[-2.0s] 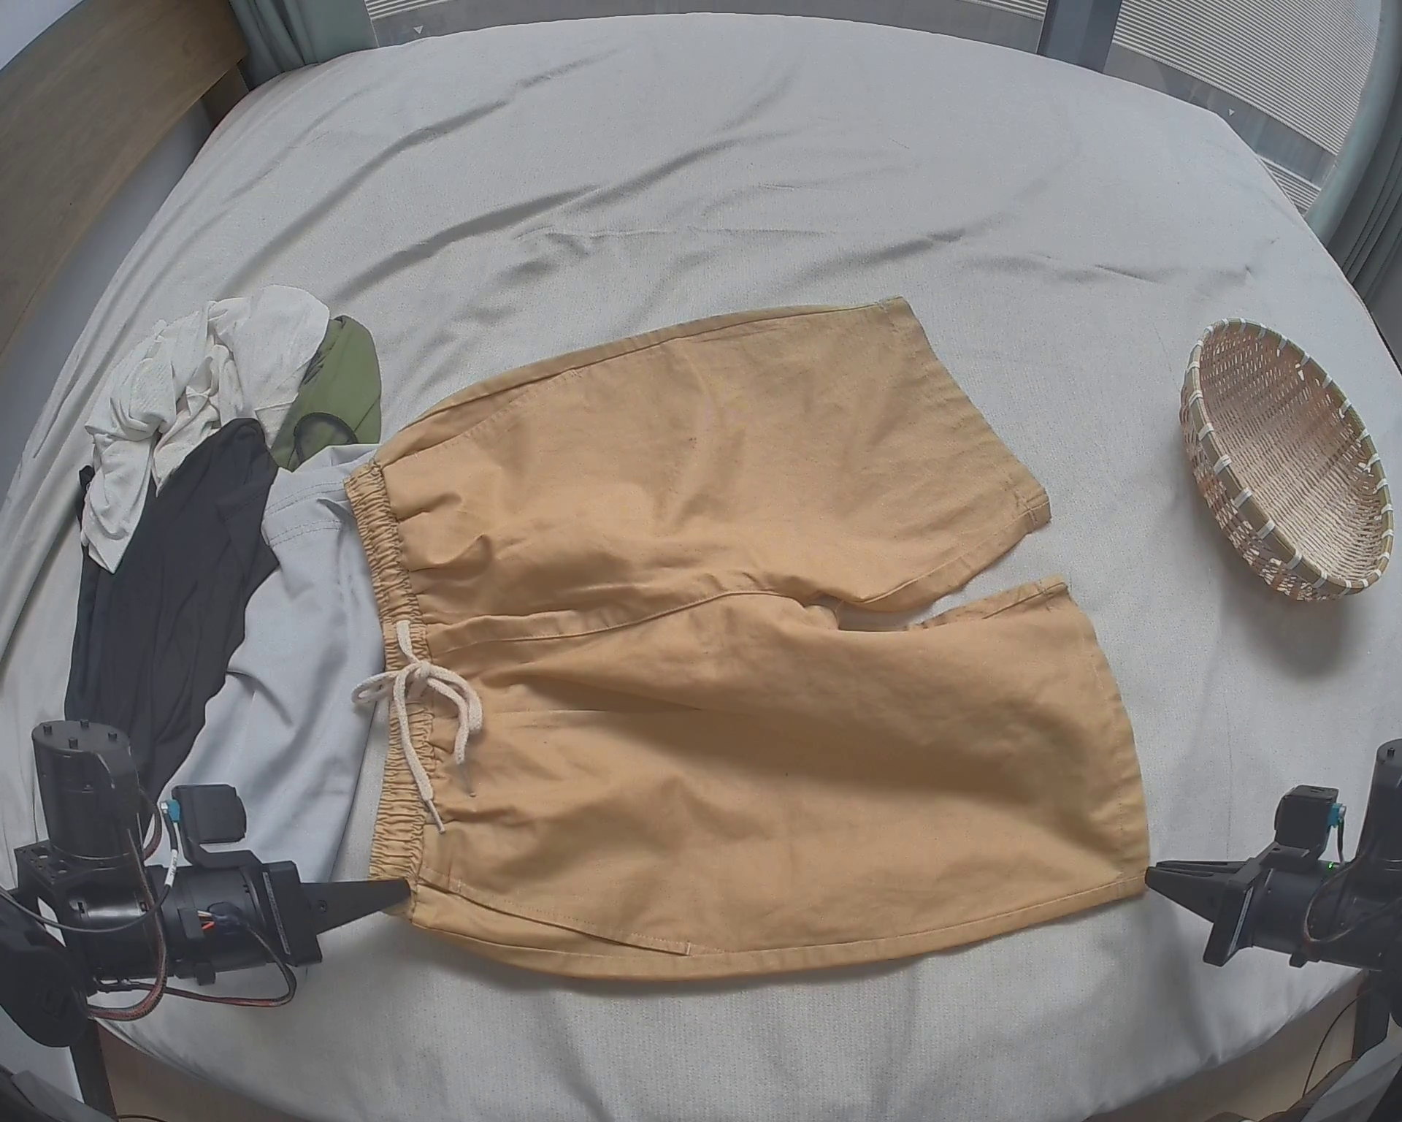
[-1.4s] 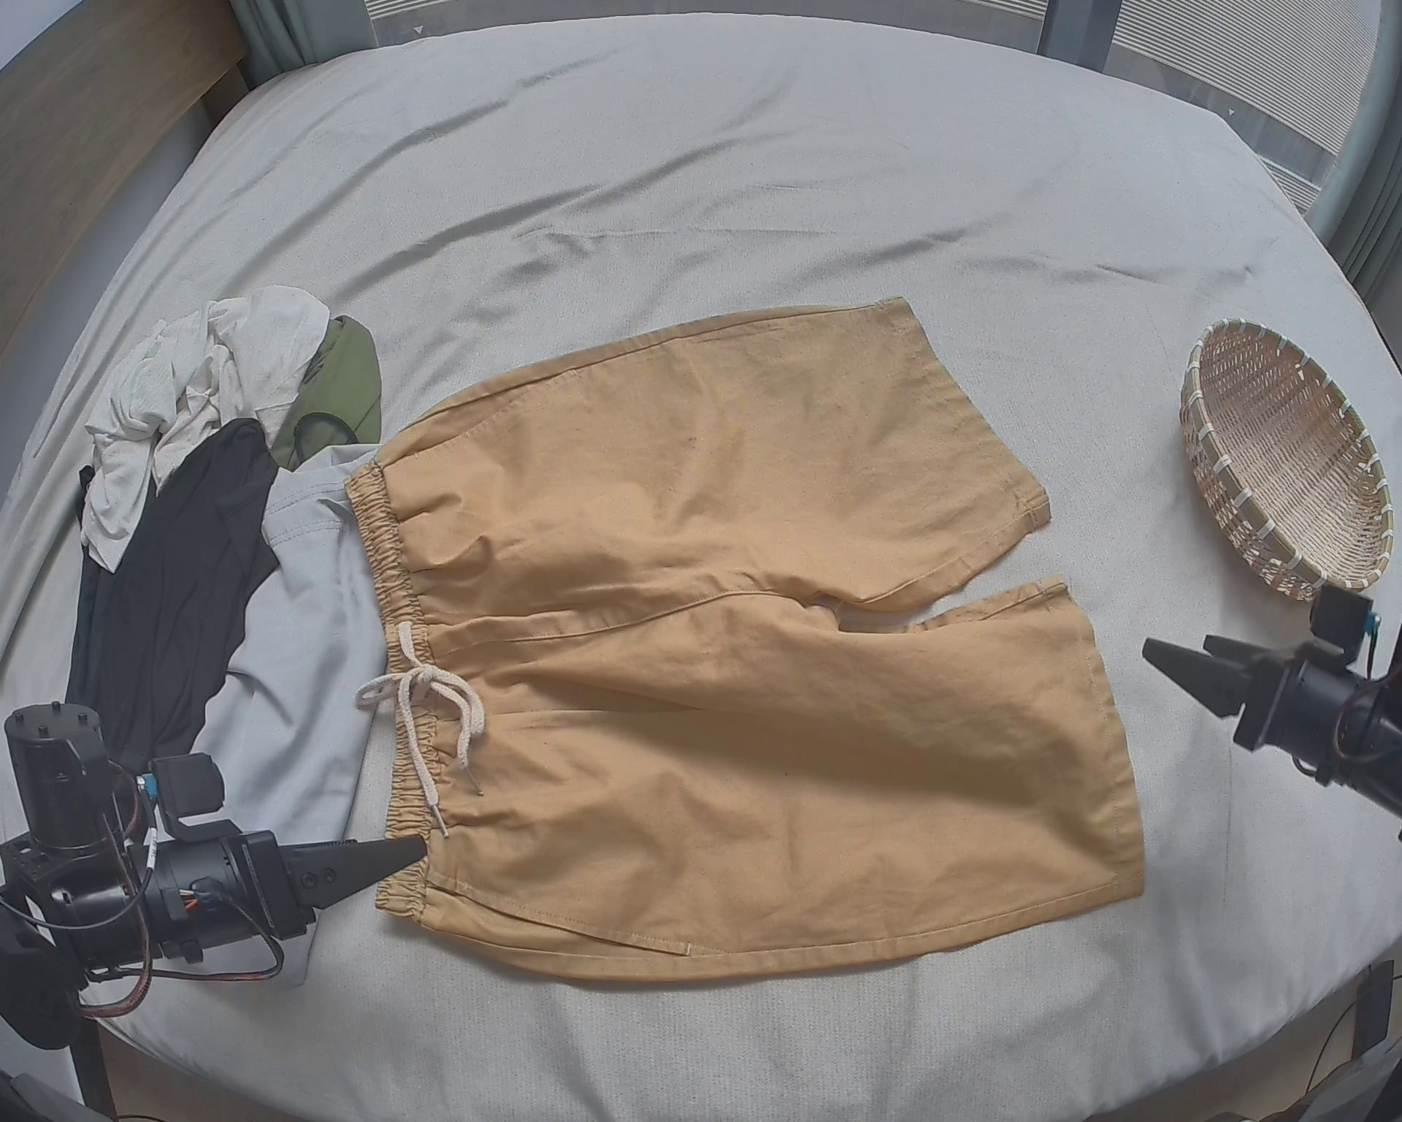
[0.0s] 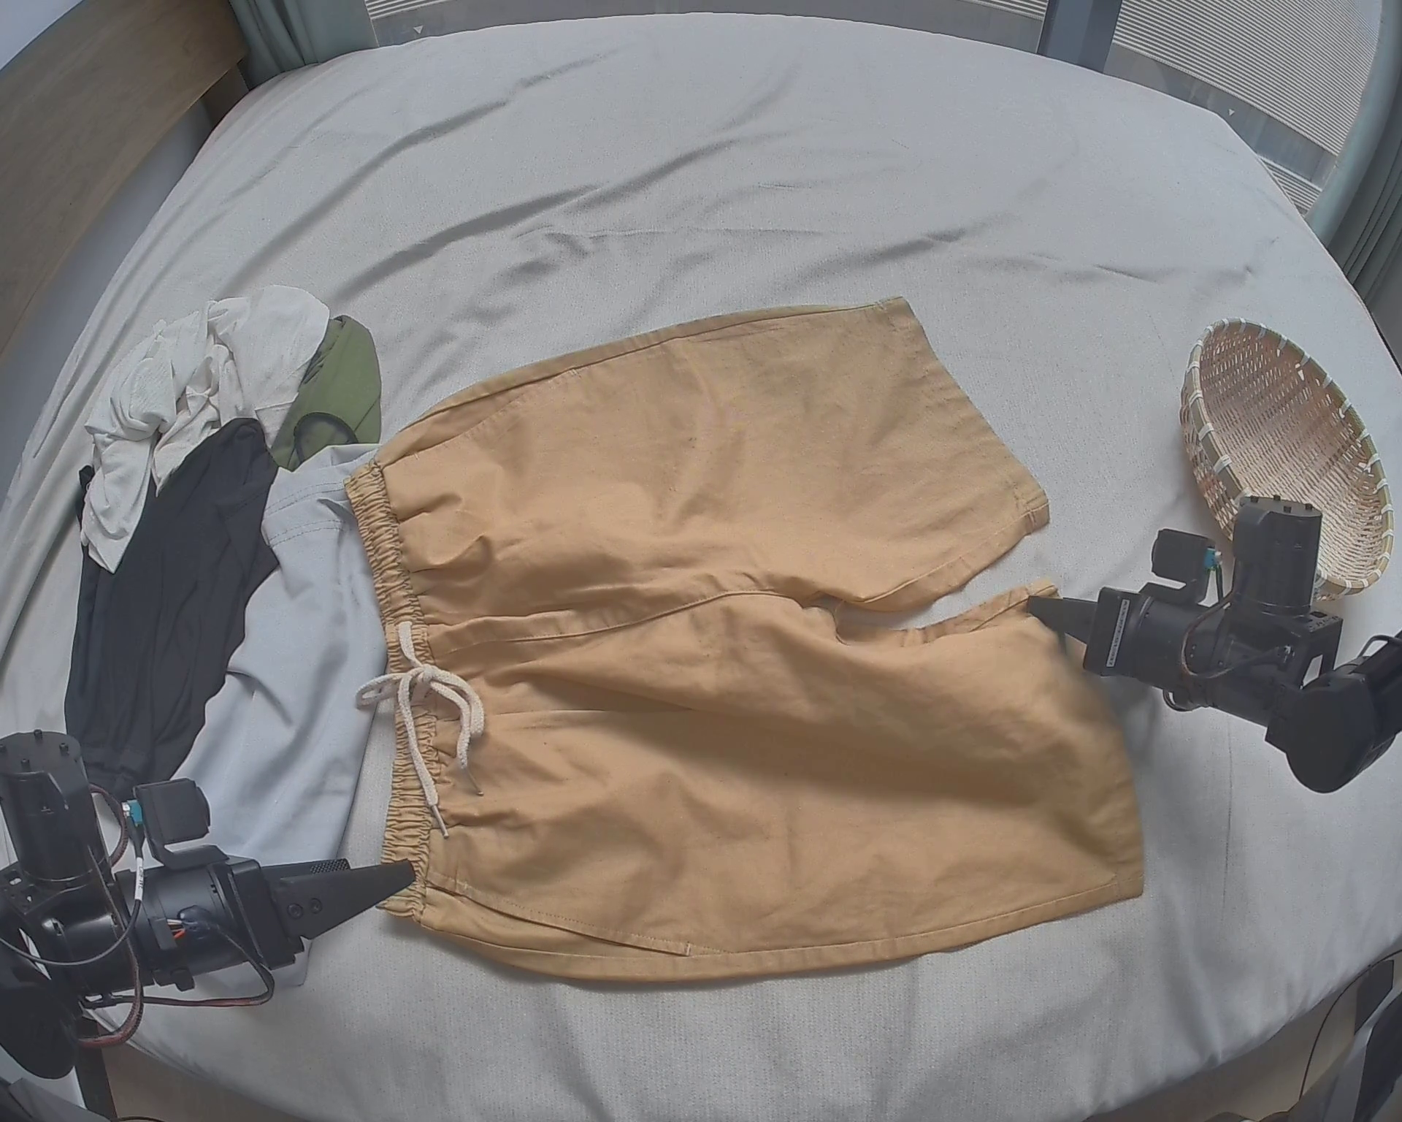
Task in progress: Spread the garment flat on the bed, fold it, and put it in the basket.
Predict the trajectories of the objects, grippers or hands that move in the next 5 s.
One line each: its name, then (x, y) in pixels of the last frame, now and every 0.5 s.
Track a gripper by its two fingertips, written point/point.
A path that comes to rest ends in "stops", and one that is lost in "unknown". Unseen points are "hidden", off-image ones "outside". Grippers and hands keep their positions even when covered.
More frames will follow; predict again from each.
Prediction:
robot's left gripper: (347, 865)/(407, 872) (349, 879)/(409, 887) (352, 891)/(413, 901) (369, 890)/(432, 894) (415, 882)/(428, 882) (428, 878)/(440, 877) (410, 884)/(476, 881) (438, 884)/(443, 884) stops
robot's right gripper: (1038, 592)/(1049, 593) (1069, 537)/(1073, 538) (1059, 530)/(1093, 536) (1074, 537)/(1146, 551) (1082, 544)/(1153, 556) (1091, 573)/(1161, 583) (1090, 595)/(1161, 602) (1090, 626)/(1161, 630) (1075, 789)/(1148, 774) (1060, 847)/(1135, 824) (1089, 839)/(1094, 837)

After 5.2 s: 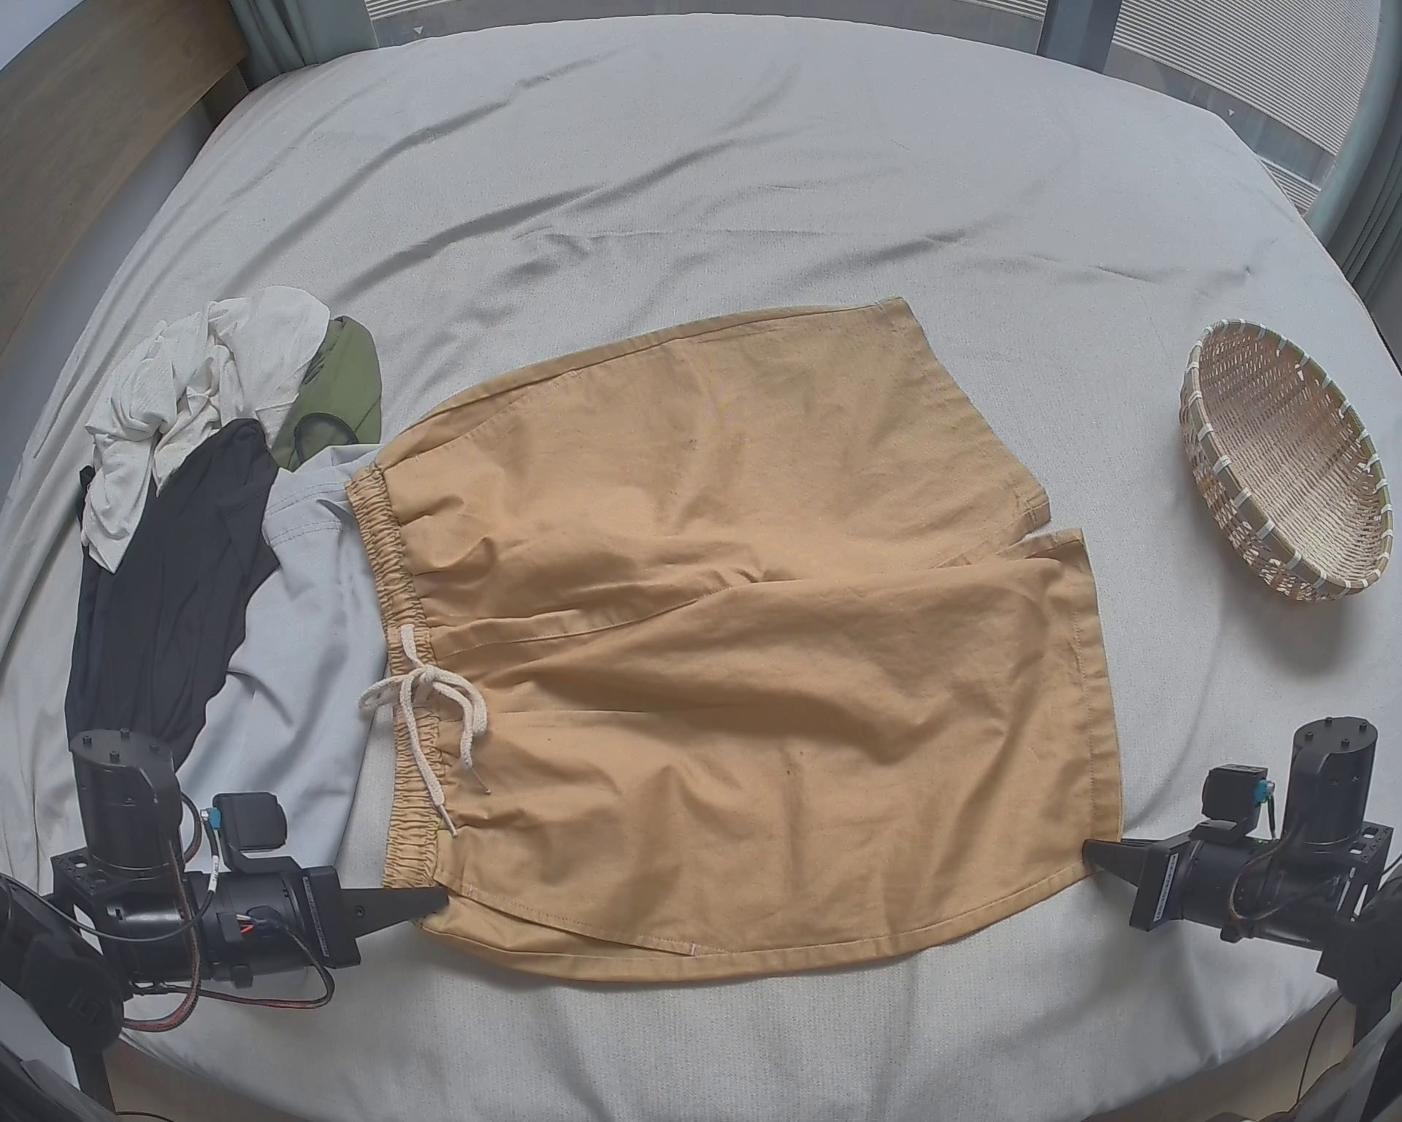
tan drawstring shorts: (738, 649) (744, 679) (750, 709) (740, 687) (730, 601) (742, 560) (735, 551) (727, 545) (713, 555) stops
robot's left gripper: (438, 896)/(443, 896) (435, 955)/(440, 955) (448, 1029)/(453, 1030) (442, 1018)/(448, 1020) (399, 757)/(404, 756) (357, 621)/(361, 617) (350, 610)/(355, 606) (356, 620)/(360, 615) (367, 620)/(371, 615) (372, 628)/(377, 623) (372, 630)/(377, 626)
robot's right gripper: (1091, 840)/(1096, 839) (1111, 886)/(1116, 884) (1126, 945)/(1131, 943) (1158, 845)/(1163, 843) (1228, 481)/(1232, 483) (1184, 332)/(1188, 335) (1142, 264)/(1147, 267) (1098, 237)/(1102, 240) (1056, 305)/(1061, 308) (980, 376)/(1057, 408) (954, 423)/(1033, 449)

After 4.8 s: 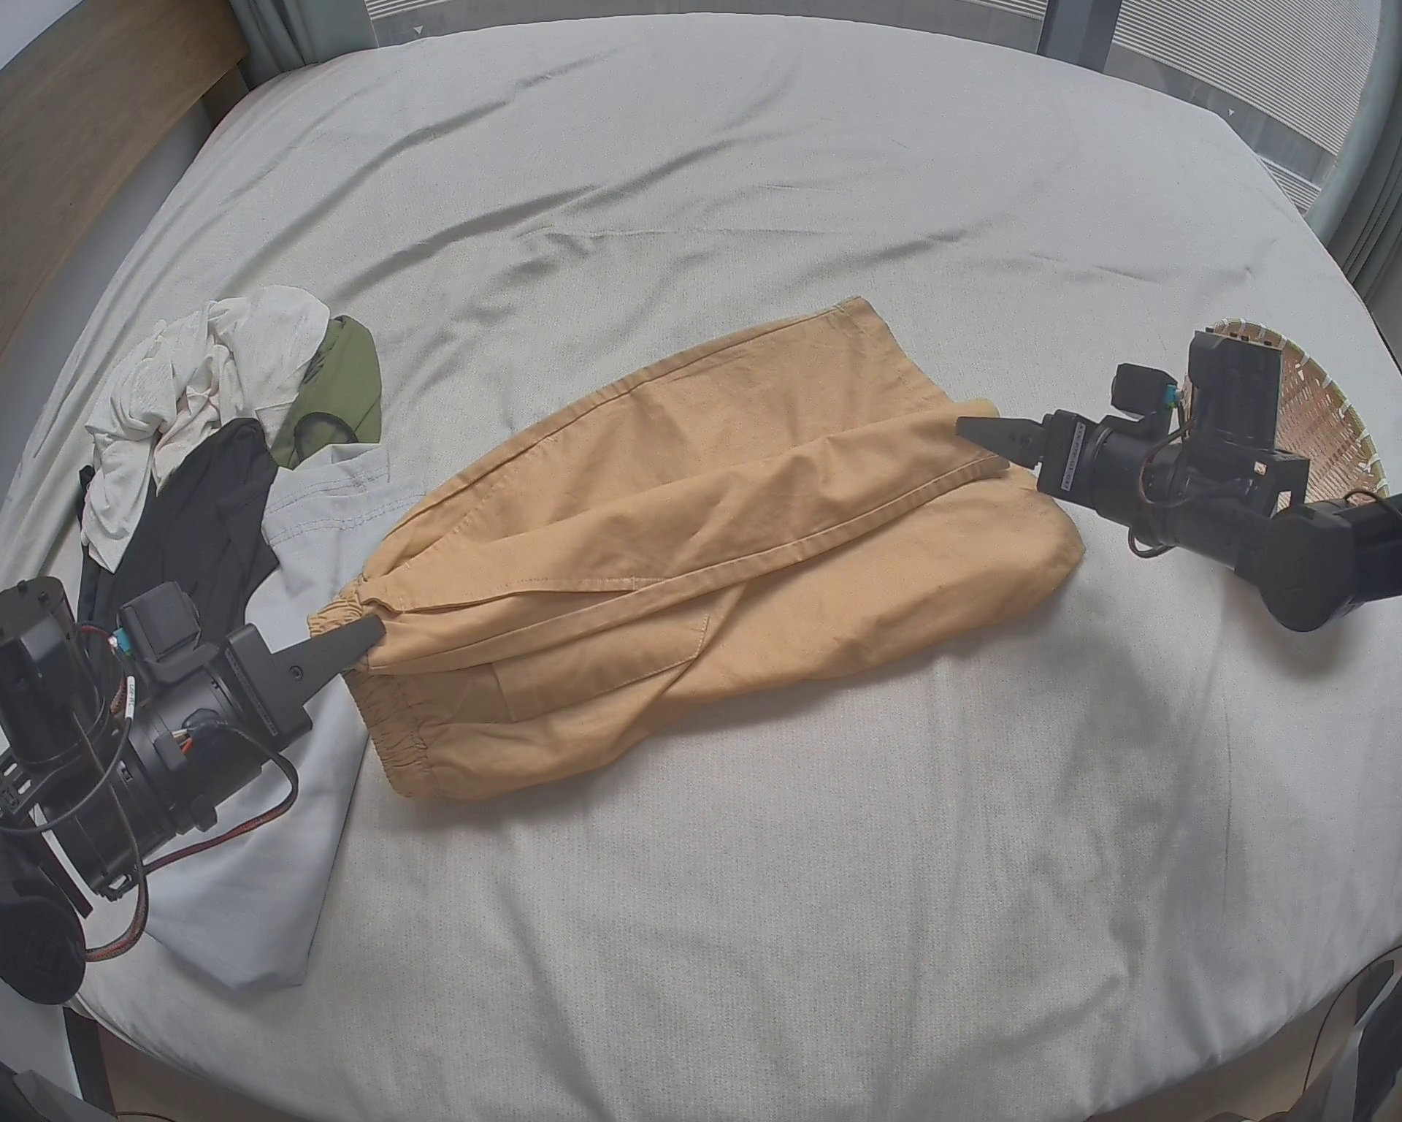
tan drawstring shorts: (705, 561) (705, 561) (701, 551) (697, 541) (692, 543) stops
robot's left gripper: (372, 628)/(376, 624) (371, 630)/(376, 626) (369, 625)/(374, 621) (346, 613)/(350, 608) (344, 604)/(349, 599) (342, 611)/(354, 591) (294, 612)/(335, 523) (294, 627)/(332, 539) (309, 639)/(344, 554) stops
robot's right gripper: (962, 417)/(1041, 445) (965, 432)/(1001, 444) (987, 392)/(992, 393) (972, 273)/(977, 275) (952, 269)/(956, 272) (920, 265)/(938, 274) (865, 240)/(943, 285) (930, 366)/(1012, 412) (1010, 448)/(1085, 505) (970, 469)/(1038, 537) (898, 424)/(961, 498)

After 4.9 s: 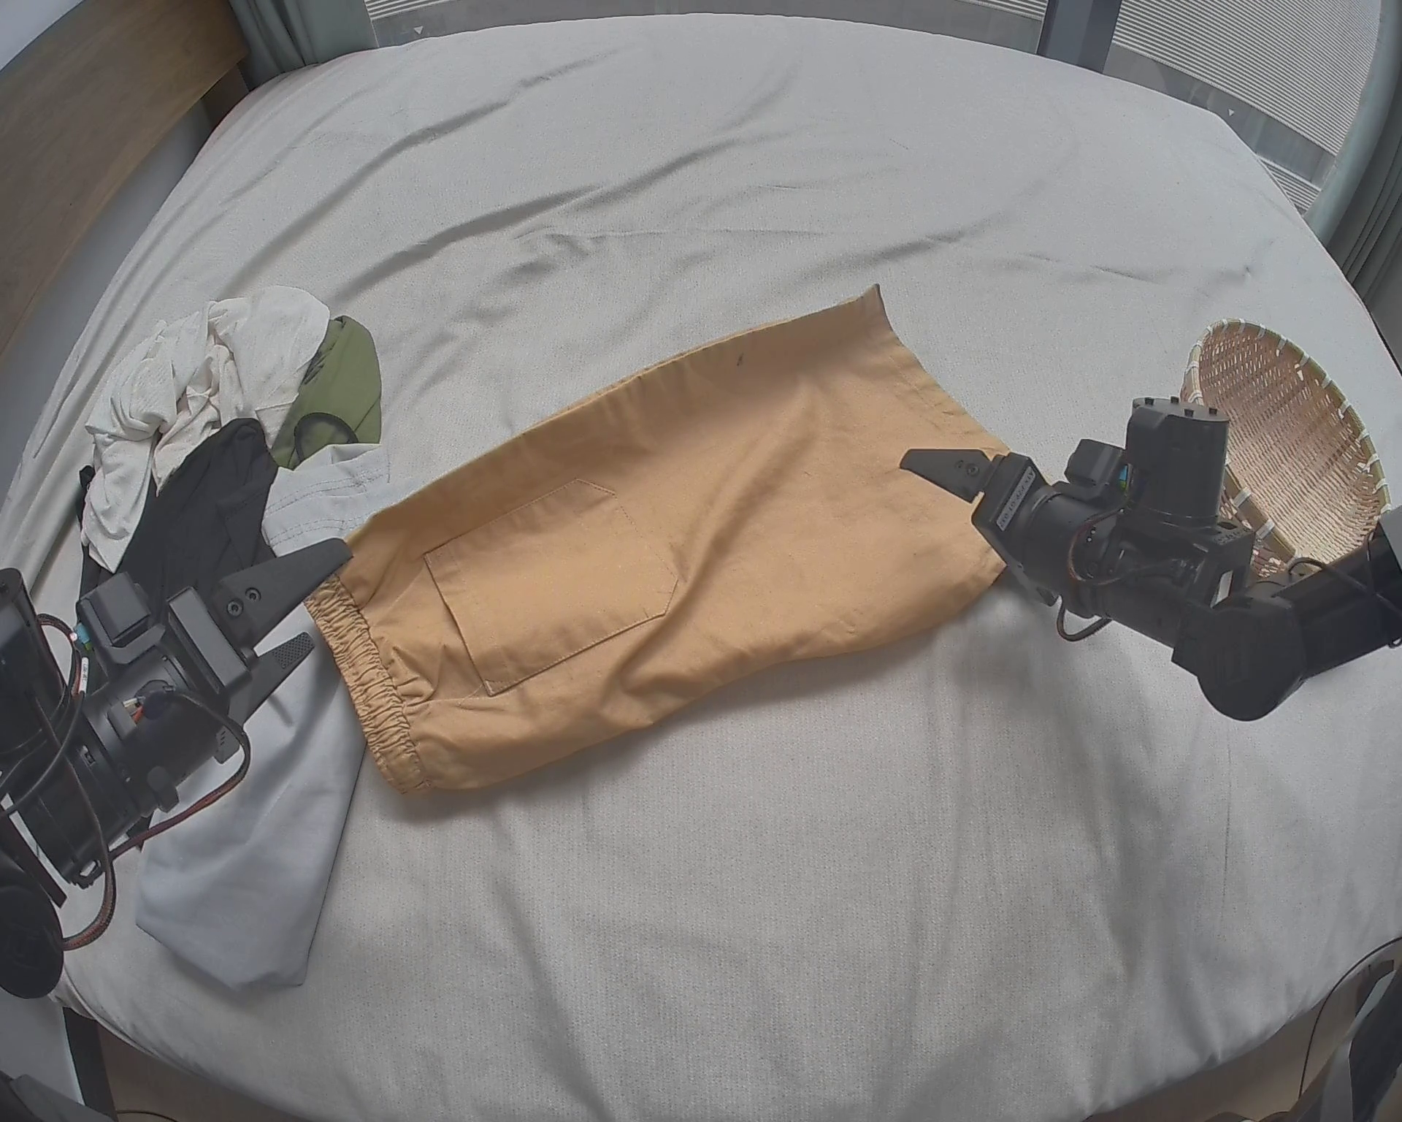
tan drawstring shorts: (681, 541) (681, 541) (679, 541) (732, 579) (805, 657) (829, 682) (837, 688) (837, 688) (836, 689) (823, 696) (766, 721)
robot's left gripper: (306, 636)/(341, 550) (307, 643)/(342, 559) (312, 676)/(349, 597) (333, 719)/(374, 645) (374, 749)/(421, 683) (410, 762)/(471, 707) (453, 734)/(519, 680) (498, 723)/(563, 676) (532, 727)/(599, 680) (531, 713)/(539, 706) (443, 733)/(452, 725)
robot's right gripper: (904, 441)/(969, 515) (896, 409)/(955, 481) (938, 465)/(942, 469) (1020, 531)/(1024, 534) (1117, 674)/(1121, 675) (1119, 721)/(1177, 734) (1229, 655)/(1283, 683) (1278, 569)/(1324, 610) (1276, 573)/(1322, 613) (1269, 593)/(1315, 630) (1259, 616)/(1305, 652)

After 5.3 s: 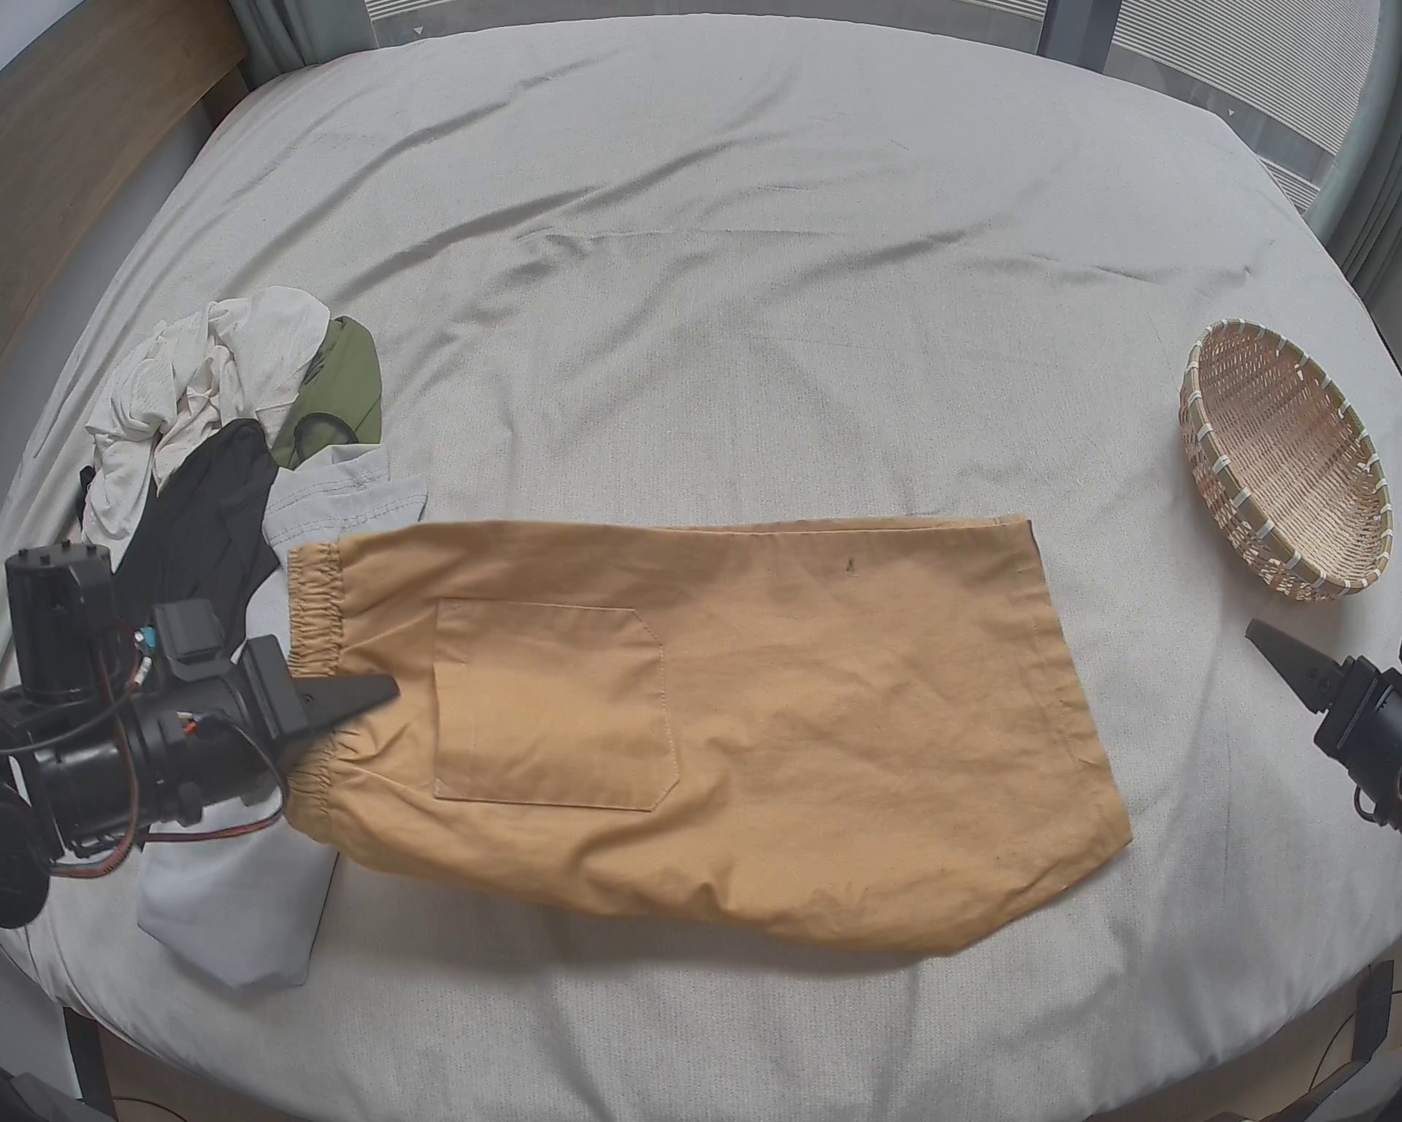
tan drawstring shorts: (712, 721) (635, 708) (646, 708) (716, 690) (777, 688) (810, 709) (816, 724) (824, 736) stops
robot's left gripper: (370, 683)/(377, 673) (294, 647)/(301, 638) (361, 640)/(368, 631) (541, 568)/(554, 558) (734, 558)/(751, 549) (814, 614)/(831, 607) (861, 647)/(879, 641) (808, 666)/(944, 620) (708, 668)/(839, 618) (470, 667)/(560, 605) (368, 721)/(431, 670)
robot's right gripper: (1261, 617)/(1306, 652) (1261, 613)/(1306, 650) (1258, 622)/(1303, 658) (1253, 628)/(1298, 663) (1241, 635)/(1288, 668) (1238, 643)/(1285, 674) (1234, 660)/(1281, 691) (1221, 677)/(1270, 705) (1162, 725)/(1209, 750) (1085, 740)/(1135, 765) (1008, 768)/(1064, 791)

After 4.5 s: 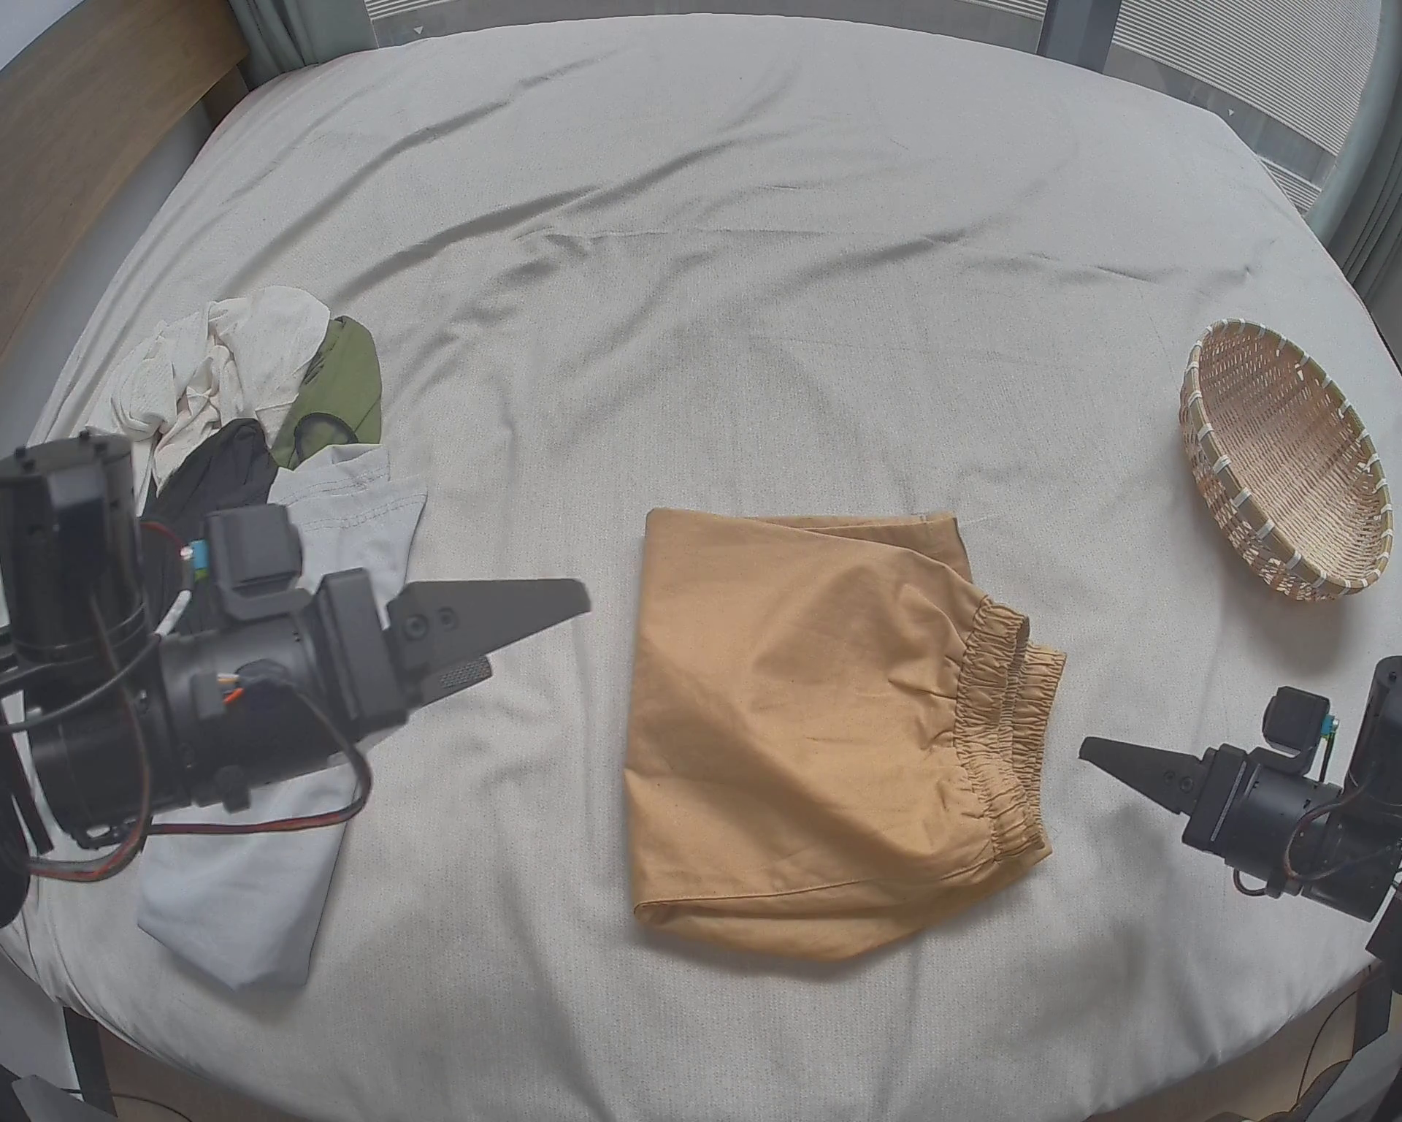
tan drawstring shorts: (828, 734) (828, 734) (828, 734) (828, 734) (826, 732) (859, 732) (990, 662) (1043, 564) (1096, 466) (1160, 401) (1232, 356)
robot's left gripper: (470, 667)/(560, 605) (368, 721)/(431, 670) (359, 754)/(417, 713) (356, 781)/(413, 748) (345, 799)/(396, 774) (340, 806)/(385, 782) (339, 819)/(384, 799) (340, 828)/(385, 810) (341, 834)/(386, 818) (342, 840)/(387, 827) (344, 851)/(389, 839)
robot's right gripper: (1085, 740)/(1135, 765) (1008, 768)/(1064, 791) (945, 801)/(1008, 817) (915, 781)/(977, 798) (935, 771)/(948, 776) (988, 726)/(996, 730) (1111, 578)/(1103, 580) (1155, 428)/(1147, 442) (1215, 299)/(1209, 315) (1276, 226)/(1281, 244) (1332, 203)/(1342, 220)

